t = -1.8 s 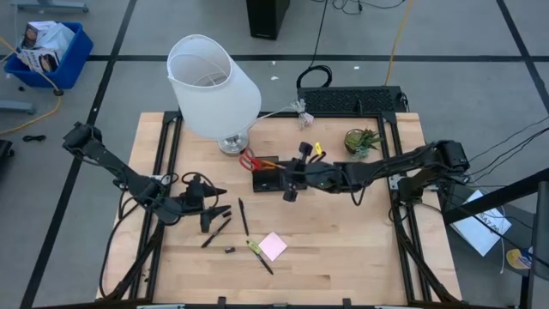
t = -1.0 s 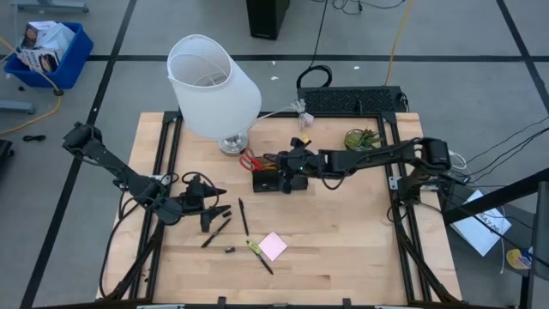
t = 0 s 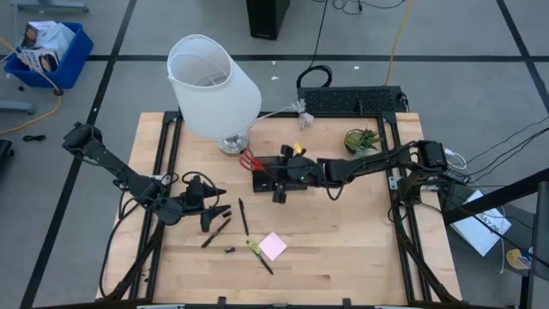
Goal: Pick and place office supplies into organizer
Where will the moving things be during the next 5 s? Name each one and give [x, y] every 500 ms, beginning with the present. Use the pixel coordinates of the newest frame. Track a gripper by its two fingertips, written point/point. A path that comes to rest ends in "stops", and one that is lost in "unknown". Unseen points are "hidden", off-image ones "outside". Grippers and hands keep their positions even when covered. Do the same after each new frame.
pink sticky note pad: [273, 246] [273, 246] [273, 246] [273, 246] [273, 246] [273, 246] [269, 245] [268, 243] [268, 242] [267, 242] [271, 231]
robot's right gripper: [260, 176]/[262, 165] [263, 201]/[263, 190] [291, 252]/[288, 245] [290, 255]/[286, 246] [287, 253]/[282, 244] [285, 250]/[280, 241] [280, 250]/[275, 242] [278, 239]/[278, 238] [281, 249]/[279, 243] [280, 245]/[276, 236] [280, 237]/[280, 237]

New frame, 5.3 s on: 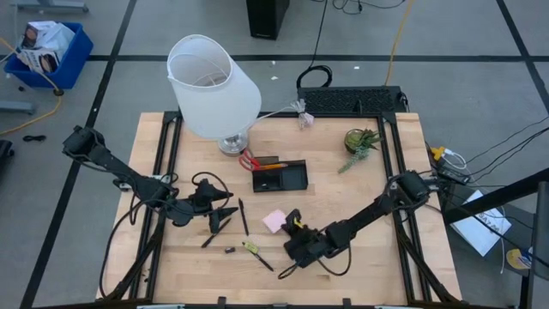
pink sticky note pad: [276, 221] [287, 203] [295, 173] stops
robot's right gripper: [281, 226]/[281, 226] [291, 207]/[291, 207] [298, 179]/[298, 179] [293, 177]/[293, 177] [293, 179]/[294, 173] [288, 191]/[289, 182] [277, 233]/[277, 222] [265, 257]/[263, 246] [249, 256]/[249, 246] stops

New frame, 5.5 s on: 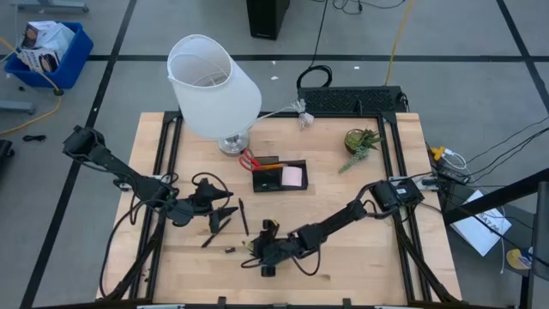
green eraser: [251, 247] [253, 246] hidden hidden hidden hidden hidden hidden [266, 183] stops
robot's right gripper: [250, 253]/[251, 242] [250, 250]/[250, 247] [250, 246]/[250, 245] [253, 236]/[253, 235] [252, 207]/[252, 206] [258, 184]/[258, 183] [259, 182]/[259, 181] [261, 182]/[262, 177] [246, 206]/[247, 198] [233, 217]/[233, 202] [233, 216]/[232, 202]

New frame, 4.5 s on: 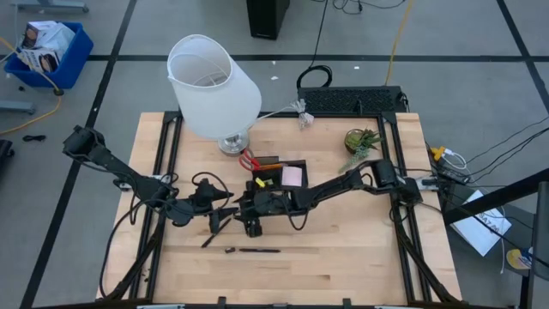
black pen: [260, 251] [260, 251] [260, 251] [260, 251] [260, 251] [260, 251] [261, 249] [270, 225] [279, 202] [283, 184] [279, 176]
robot's right gripper: [233, 217]/[233, 202] [233, 216]/[232, 202] [255, 229]/[254, 216] [266, 261]/[263, 248] [275, 257]/[273, 243] [276, 256]/[275, 246] [274, 250]/[274, 249] [270, 245]/[270, 245] [288, 211]/[288, 209] [296, 171]/[296, 170] [296, 161]/[295, 161]

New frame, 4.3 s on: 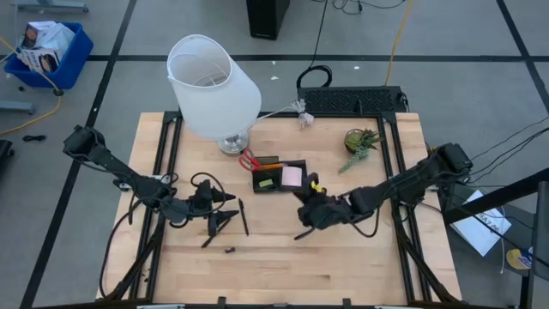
black pen: [285, 188] [281, 179] [276, 170] [272, 161] stops
robot's left gripper: [236, 198]/[239, 211] [236, 198]/[239, 211] [236, 197]/[239, 212] [236, 198]/[239, 212] [236, 198]/[239, 212] [238, 200]/[241, 214] [238, 201]/[241, 214] [238, 200]/[241, 214] [238, 203]/[241, 217] [239, 208]/[240, 222] [239, 208]/[240, 222]
robot's right gripper: [293, 192]/[293, 191] [294, 163]/[293, 162] [292, 162]/[291, 162] [281, 160]/[278, 159] [285, 154]/[287, 149] [278, 201]/[281, 193] [310, 226]/[310, 217] [342, 225]/[337, 217] [348, 215]/[344, 207] [342, 198]/[341, 190] [338, 193]/[338, 185]

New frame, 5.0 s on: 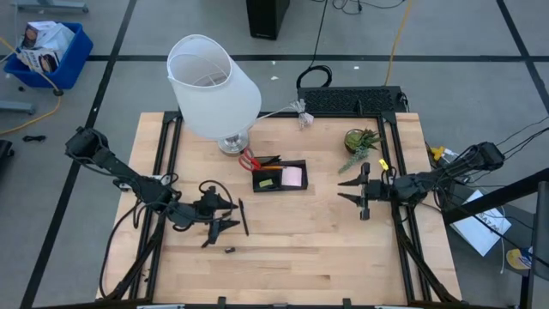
small dark pencil sharpener: [230, 250] [230, 250] [230, 250] [230, 250] [230, 250] [230, 250] [230, 248] [240, 234] [251, 210] [262, 181] [262, 182]
robot's left gripper: [239, 208]/[240, 222] [233, 231]/[231, 245] [226, 236]/[226, 251] [234, 248]/[235, 264] [229, 242]/[232, 257] [229, 242]/[232, 256] [231, 246]/[231, 248] [239, 236]/[239, 236] [255, 206]/[255, 207] [264, 183]/[265, 184] [261, 173]/[263, 176]

